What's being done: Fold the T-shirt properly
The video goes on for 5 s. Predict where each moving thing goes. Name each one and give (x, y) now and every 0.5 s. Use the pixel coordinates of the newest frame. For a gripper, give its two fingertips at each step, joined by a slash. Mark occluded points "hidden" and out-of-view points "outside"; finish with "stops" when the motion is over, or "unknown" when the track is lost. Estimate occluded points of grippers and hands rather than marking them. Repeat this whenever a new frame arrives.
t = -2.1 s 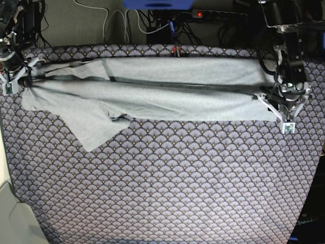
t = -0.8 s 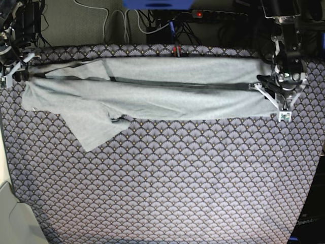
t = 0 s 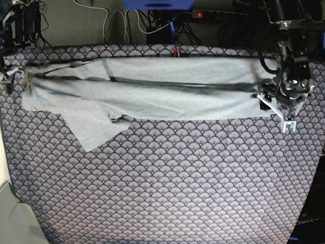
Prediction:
grey T-shirt: (147, 93) (147, 93) (147, 93) (147, 93) (147, 92) (147, 92) (148, 91) (152, 89) stops
robot's left gripper: (279, 107)/(262, 107) (280, 105)/(263, 105) (280, 106)/(263, 106) (279, 107)/(262, 107) (279, 114)/(262, 114) (279, 116)/(262, 116) (279, 114)/(262, 114) (278, 109)/(261, 109) (278, 108)/(261, 109) (278, 104)/(261, 104) (279, 104)/(263, 105)
robot's right gripper: (13, 93)/(1, 92) (59, 134)/(48, 137) (85, 138)/(73, 142) (85, 142)/(74, 144) (89, 140)/(84, 141) (85, 133)/(84, 133) (68, 125)/(67, 126) (58, 99)/(57, 99) (57, 84)/(55, 84) (61, 78)/(54, 81) (44, 90)/(31, 92)

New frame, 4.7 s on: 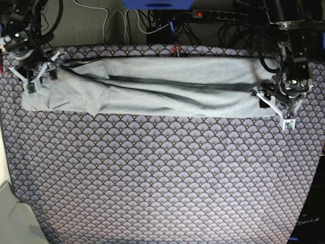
grey T-shirt: (153, 87) (153, 87) (153, 87) (153, 87) (153, 87) (153, 87) (153, 87) (154, 88) (154, 95) (139, 92) (124, 89)
robot's left gripper: (278, 104)/(261, 104) (283, 100)/(267, 101) (282, 97)/(264, 100) (272, 92)/(254, 95) (275, 92)/(257, 95) (277, 91)/(260, 94) (274, 92)/(260, 95) (266, 94)/(264, 95) (268, 119)/(265, 120) (219, 109)/(216, 109) (156, 114)/(153, 113)
robot's right gripper: (55, 77)/(42, 81) (46, 91)/(33, 93) (50, 85)/(38, 86) (52, 87)/(40, 88) (52, 87)/(40, 88) (52, 88)/(40, 89) (52, 88)/(40, 89) (52, 90)/(40, 92) (52, 90)/(40, 92) (52, 90)/(40, 92) (49, 90)/(37, 92)

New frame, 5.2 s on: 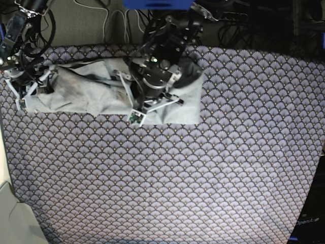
robot's left gripper: (138, 103)/(135, 101) (122, 93)/(119, 92) (127, 93)/(114, 87) (135, 113)/(126, 111) (160, 88)/(160, 88) (171, 79)/(171, 79) (173, 65)/(172, 65) (188, 88)/(188, 88) (203, 100)/(203, 100) stops
robot's right gripper: (49, 90)/(37, 92) (48, 91)/(36, 93) (48, 91)/(36, 93) (48, 91)/(36, 93) (48, 92)/(35, 94) (48, 92)/(35, 94) (47, 92)/(35, 94) (30, 104)/(17, 106) (20, 97)/(7, 97) (33, 103)/(20, 102) (32, 97)/(20, 95)

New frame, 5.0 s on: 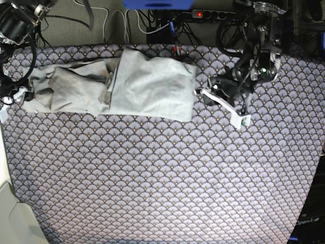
grey T-shirt: (113, 87) (113, 87) (113, 87) (113, 87) (114, 87) (129, 86) (138, 86) (147, 87) stops
robot's left gripper: (204, 102)/(204, 102) (204, 102)/(204, 102) (232, 116)/(232, 116) (236, 115)/(236, 115) (274, 112)/(273, 112) (298, 103)/(298, 103) (299, 97)/(299, 98) (298, 98)/(297, 98) (293, 89)/(293, 90) stops
robot's right gripper: (32, 97)/(20, 95) (38, 89)/(27, 87) (42, 89)/(32, 87) (39, 88)/(38, 87) (35, 97)/(33, 97) (76, 92)/(74, 93) (106, 94)/(104, 95) (158, 93)/(156, 95) (170, 94)/(168, 96) (182, 81)/(175, 89) (187, 86)/(178, 98)

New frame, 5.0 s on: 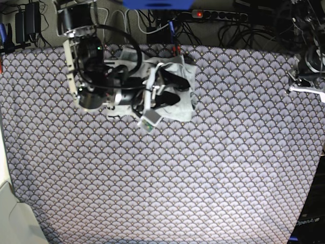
grey T-shirt: (149, 87) (149, 87) (149, 87) (149, 87) (149, 87) (149, 87) (149, 87) (149, 87) (149, 87) (146, 88) (142, 99)
robot's left gripper: (292, 89)/(292, 89) (292, 89)/(291, 89) (292, 90)/(292, 90) (292, 89)/(292, 90) (292, 91)/(292, 91) (293, 94)/(293, 95) (274, 96)/(274, 96) (216, 67)/(216, 67) (189, 63)/(189, 63) (180, 69)/(180, 69) (189, 96)/(189, 96)
robot's right gripper: (187, 86)/(178, 98) (173, 98)/(164, 111) (179, 83)/(171, 96) (190, 101)/(181, 109) (190, 107)/(181, 116) (174, 85)/(165, 99) (119, 109)/(116, 112) (84, 102)/(83, 103) (86, 97)/(85, 97) (96, 92)/(95, 92) (101, 83)/(100, 84)

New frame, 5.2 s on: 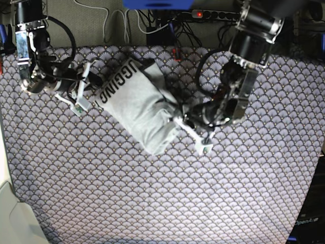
grey T-shirt: (141, 103) (142, 103) (143, 103) (146, 103) stops
robot's left gripper: (183, 115)/(183, 115) (188, 141)/(187, 141) (202, 120)/(202, 120) (178, 132)/(177, 132) (187, 137)/(187, 137) (256, 125)/(255, 125) (296, 96)/(296, 96) (298, 85)/(298, 85) (297, 81)/(297, 81) (298, 81)/(297, 81) (297, 76)/(297, 76)
robot's right gripper: (101, 84)/(100, 84) (102, 81)/(102, 82) (96, 106)/(96, 107) (119, 82)/(118, 83) (108, 83)/(107, 83) (108, 126)/(107, 127) (163, 136)/(163, 137) (166, 130)/(165, 131) (169, 147)/(169, 148) (173, 138)/(172, 139) (167, 142)/(167, 143)

